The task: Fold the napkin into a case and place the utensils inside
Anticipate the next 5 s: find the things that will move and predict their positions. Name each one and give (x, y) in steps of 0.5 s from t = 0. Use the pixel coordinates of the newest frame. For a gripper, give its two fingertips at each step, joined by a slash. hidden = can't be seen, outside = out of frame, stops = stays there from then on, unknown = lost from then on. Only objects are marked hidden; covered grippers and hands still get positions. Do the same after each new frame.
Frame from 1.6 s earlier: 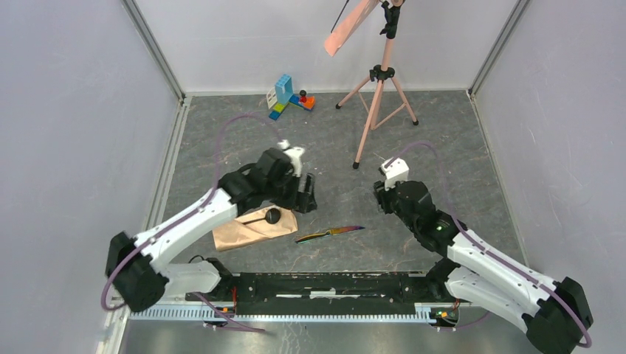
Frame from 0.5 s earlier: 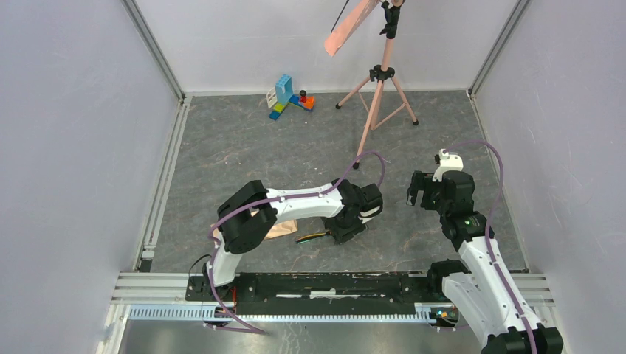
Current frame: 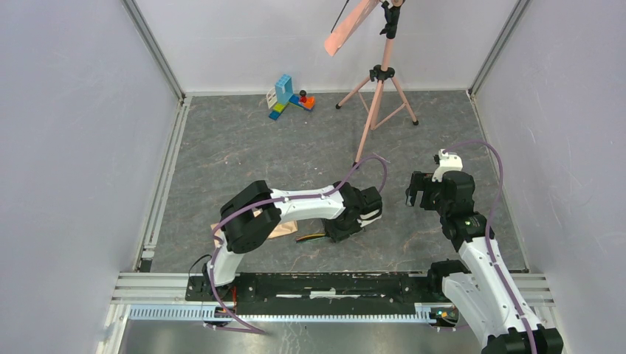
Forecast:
iridescent knife: (331, 233) (329, 229) (328, 225) (327, 222) (327, 221) (327, 222) (325, 223) (312, 221) (292, 218) (289, 220) (283, 223)
robot's left gripper: (327, 231)/(332, 241) (328, 231)/(330, 234) (327, 222)/(328, 224) (320, 214)/(326, 225) (321, 219)/(326, 227) (322, 223)/(324, 226) (325, 226)/(326, 228) (305, 224)/(305, 226) (293, 216)/(293, 218) (288, 219)/(289, 221) (280, 223)/(280, 225)
robot's right gripper: (407, 190)/(434, 191) (407, 190)/(433, 191) (407, 191)/(433, 192) (406, 191)/(432, 191) (405, 192)/(432, 192) (405, 192)/(432, 192) (405, 192)/(432, 192) (404, 192)/(431, 192) (399, 194)/(425, 192) (397, 194)/(424, 192) (393, 196)/(419, 192)

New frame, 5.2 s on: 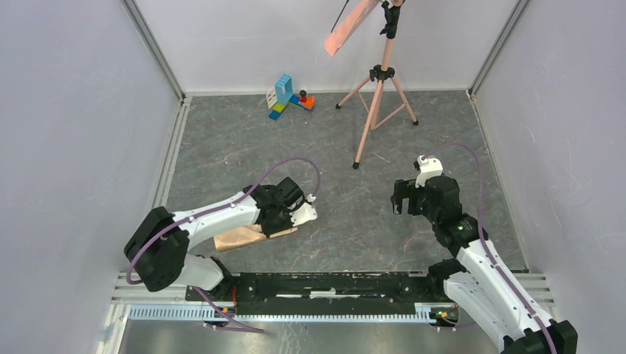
iridescent knife: (277, 227) (273, 230) (273, 230) (273, 230) (273, 230) (273, 231) (272, 233) (270, 235) stops
robot's left gripper: (271, 228)/(272, 230) (264, 224)/(267, 236) (299, 196)/(310, 211) (303, 208)/(310, 216) (299, 218)/(304, 224) (300, 221)/(302, 223) (297, 223)/(298, 225) (296, 229)/(296, 231) stops
robot's right gripper: (391, 197)/(418, 193) (390, 198)/(416, 193) (390, 198)/(416, 193) (390, 198)/(417, 193) (390, 198)/(417, 193) (390, 198)/(417, 193) (390, 198)/(417, 193) (390, 198)/(416, 193) (367, 218)/(383, 213) (340, 220)/(346, 220) (305, 216)/(305, 216)

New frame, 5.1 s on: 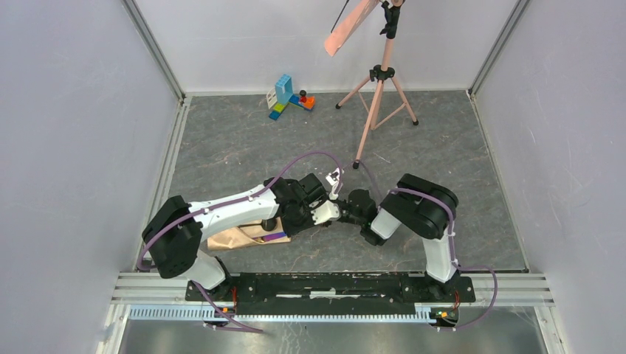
robot's left gripper: (294, 231)/(295, 233) (291, 233)/(291, 235) (288, 234)/(289, 236) (292, 224)/(296, 239) (267, 191)/(287, 201) (189, 217)/(205, 194) (188, 233)/(200, 208) (191, 237)/(202, 212) (190, 238)/(200, 213) (191, 239)/(201, 214) (194, 225)/(208, 201)
robot's right gripper: (296, 218)/(296, 218) (285, 225)/(285, 225) (284, 226)/(284, 226) (313, 216)/(316, 216) (318, 222)/(325, 212) (305, 228)/(313, 224) (295, 233)/(303, 229) (293, 236)/(295, 235) (292, 236)/(292, 236) (287, 237)/(287, 237) (298, 235)/(298, 235)

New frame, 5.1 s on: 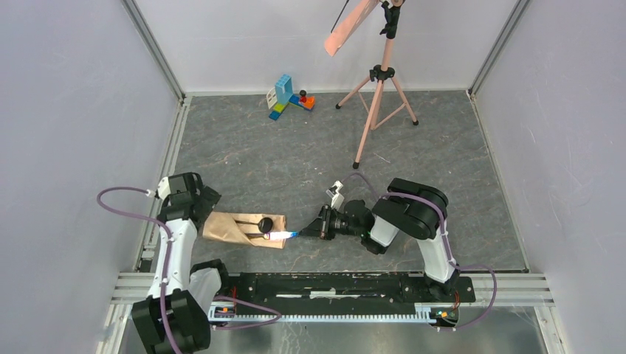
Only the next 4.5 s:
iridescent knife: (273, 236) (277, 230) (275, 225) (276, 224) (272, 227) (268, 228) (261, 227) stops
robot's left gripper: (198, 223)/(213, 200) (211, 236)/(220, 210) (200, 213)/(213, 191) (204, 209)/(216, 188) (204, 224)/(214, 200) (205, 224)/(214, 200) (206, 224)/(215, 200) (206, 224)/(216, 200) (206, 232)/(216, 207) (202, 214)/(219, 192)
robot's right gripper: (299, 232)/(299, 232) (302, 225)/(302, 225) (300, 220)/(300, 220) (302, 219)/(302, 219) (299, 225)/(299, 225) (293, 230)/(293, 230) (283, 229)/(283, 229) (275, 232)/(275, 232) (276, 231)/(282, 232) (289, 232)/(304, 228)

